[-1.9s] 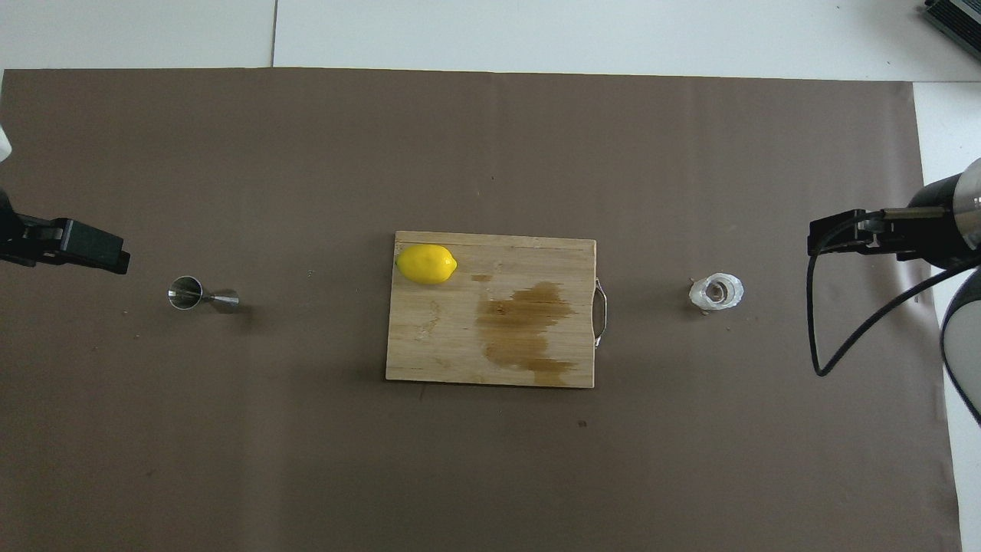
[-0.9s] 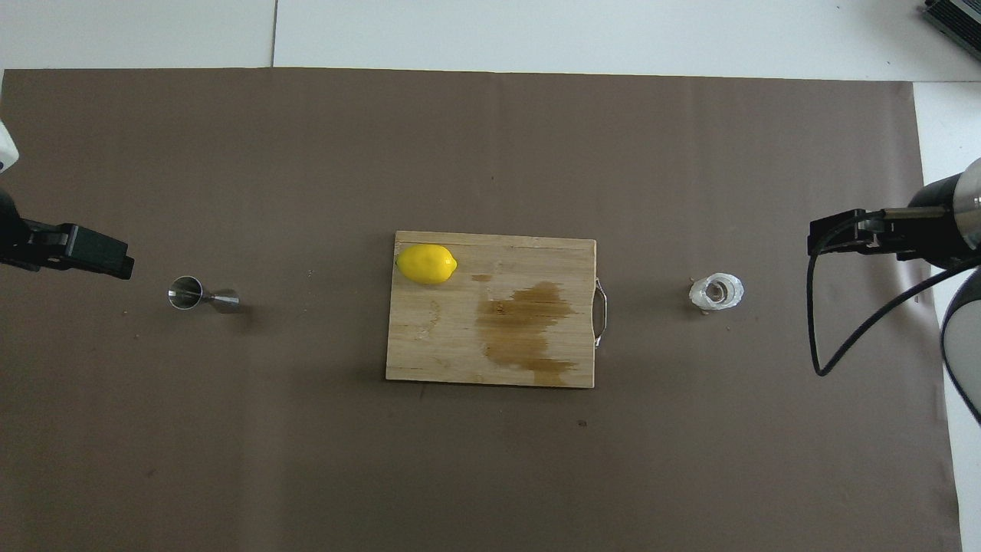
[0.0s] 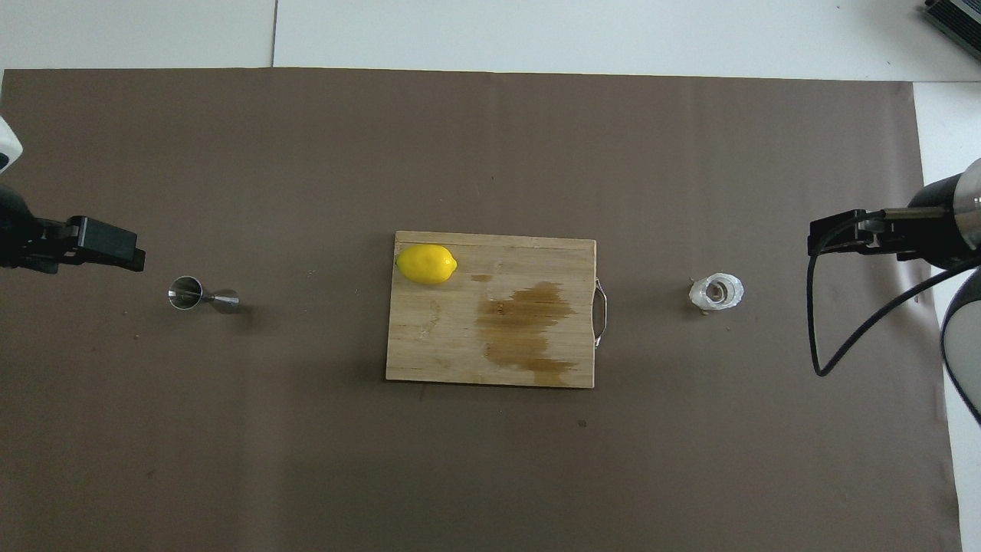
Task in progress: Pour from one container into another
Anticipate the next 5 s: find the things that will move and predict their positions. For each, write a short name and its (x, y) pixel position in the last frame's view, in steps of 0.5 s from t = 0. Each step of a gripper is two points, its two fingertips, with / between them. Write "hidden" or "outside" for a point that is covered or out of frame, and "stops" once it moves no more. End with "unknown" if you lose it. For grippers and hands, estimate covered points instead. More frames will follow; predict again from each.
robot's left gripper: (131, 260)/(50, 265) (167, 261)/(106, 301) (171, 262)/(127, 318) (178, 252)/(148, 313) (207, 256)/(178, 314) (191, 255)/(162, 312) (199, 259)/(170, 313) (202, 261)/(171, 315) (205, 271)/(172, 323) (201, 268)/(168, 321) (204, 282)/(178, 320)

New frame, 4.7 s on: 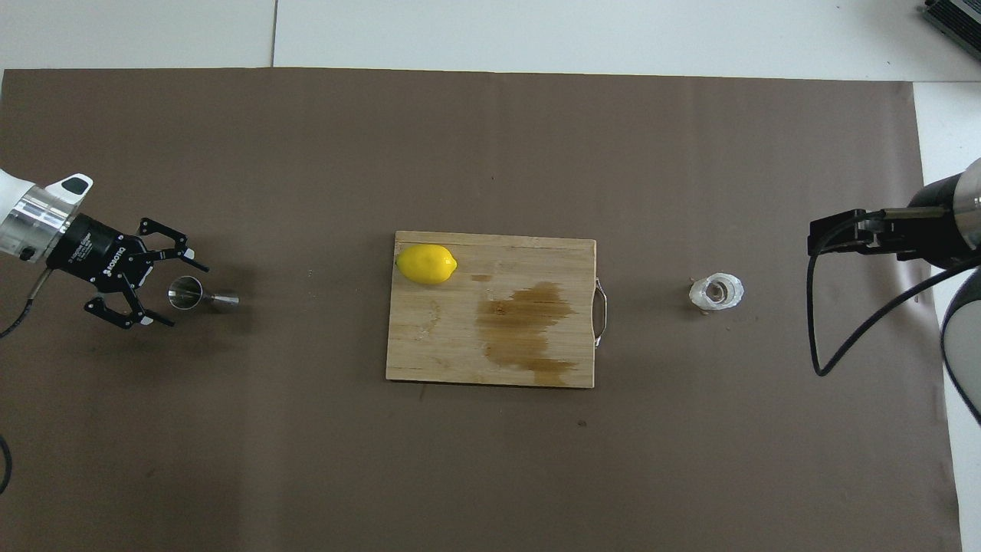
robot's left gripper: (203, 271)/(171, 320) (204, 285)/(179, 322) (203, 284)/(178, 322) (200, 279)/(173, 319) (199, 275)/(173, 316) (198, 275)/(173, 315) (199, 272)/(174, 313) (201, 273)/(177, 313) (201, 279)/(184, 308) (201, 280)/(184, 307) (209, 273)/(194, 301)

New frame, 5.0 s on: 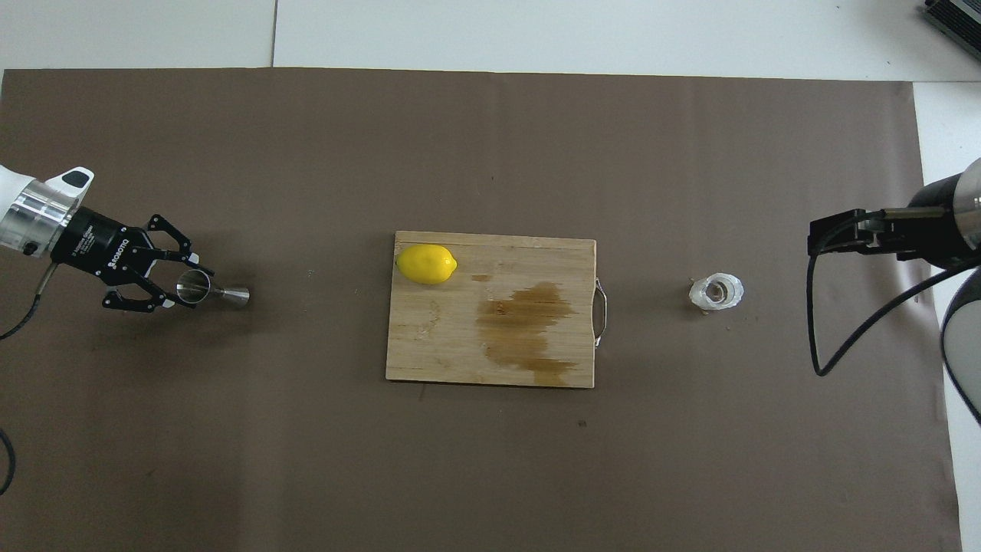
steel jigger: (212, 290) (247, 264) (341, 230) (451, 249) (515, 268) (512, 281) (509, 287) (505, 286) hidden hidden (504, 285)
robot's left gripper: (208, 274)/(192, 302) (240, 245)/(227, 276) (349, 205)/(341, 240) (459, 206)/(463, 239) (522, 252)/(532, 284) (504, 261)/(514, 292) (503, 268)/(513, 298) (499, 262)/(511, 303) (529, 260)/(540, 323) (559, 289)/(542, 359) (483, 330)/(436, 393)
robot's right gripper: (898, 250)/(814, 246) (898, 250)/(814, 246) (898, 250)/(814, 246) (898, 250)/(814, 246) (898, 250)/(814, 246) (898, 250)/(814, 246) (898, 250)/(814, 246) (898, 250)/(814, 246) (897, 253)/(813, 249) (887, 228)/(816, 261) (823, 236)/(794, 298)

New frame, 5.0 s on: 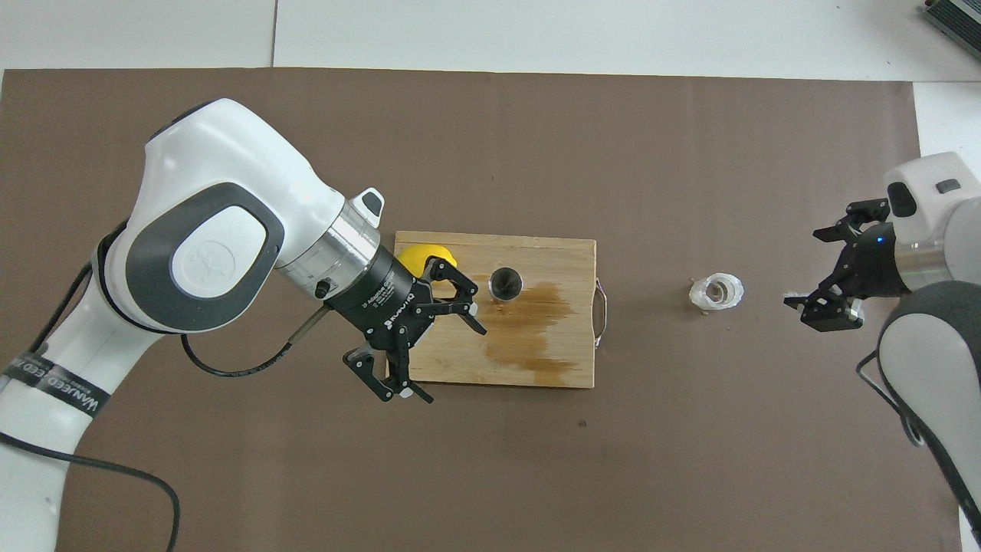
small clear glass: (716, 291) (716, 291) (716, 291) (716, 292) (716, 296) (702, 287) (651, 276) (617, 262) (578, 256) (547, 265) hidden
robot's left gripper: (478, 330)/(431, 393) (397, 295)/(334, 332) (335, 256)/(259, 258) (254, 257)/(168, 263) (150, 257)/(59, 261) (125, 258)/(36, 261) (151, 258)/(67, 261) (165, 260)/(81, 261) (142, 257)/(57, 262) (137, 257)/(53, 262) (123, 256)/(39, 263)
robot's right gripper: (819, 238)/(792, 300) (761, 261)/(759, 318) (737, 269)/(737, 323) (719, 271)/(717, 324) (710, 283)/(709, 313) (698, 274)/(696, 302) (648, 264)/(644, 293) (618, 249)/(612, 280) (585, 241)/(579, 273) (555, 243)/(554, 275) (551, 247)/(553, 279)

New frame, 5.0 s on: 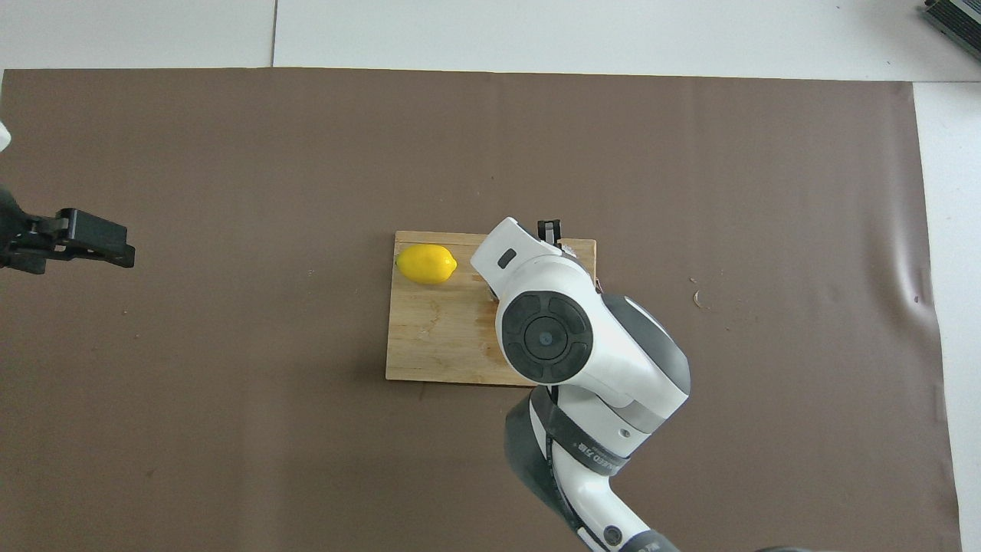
small clear glass: hidden (552, 268) (553, 259) (546, 267) (546, 268) (539, 274) (546, 267) hidden (597, 267) (654, 287) (693, 299)
robot's right gripper: (552, 247)/(553, 279) (548, 256)/(548, 288) (549, 245)/(548, 278) (543, 252)/(545, 284) (544, 250)/(548, 282) (536, 257)/(542, 289) (541, 250)/(541, 283) (550, 248)/(546, 281) (604, 255)/(603, 285) (655, 272)/(658, 301) (693, 287)/(698, 314)

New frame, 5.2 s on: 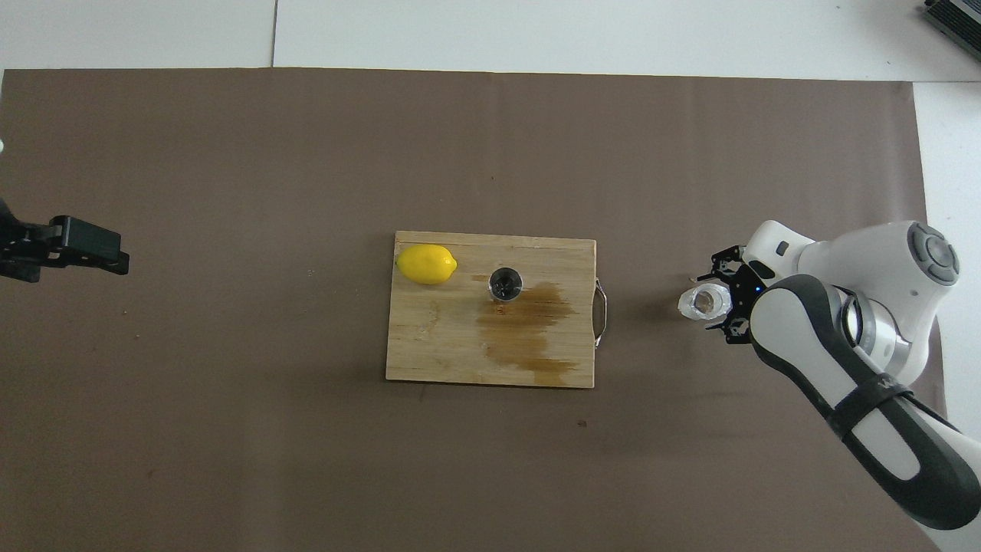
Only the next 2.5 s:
robot's right gripper: (701, 281)/(708, 323) (750, 241)/(752, 301) (833, 178)/(798, 237) (863, 204)/(792, 228) (876, 243)/(790, 233) (897, 244)/(810, 232)

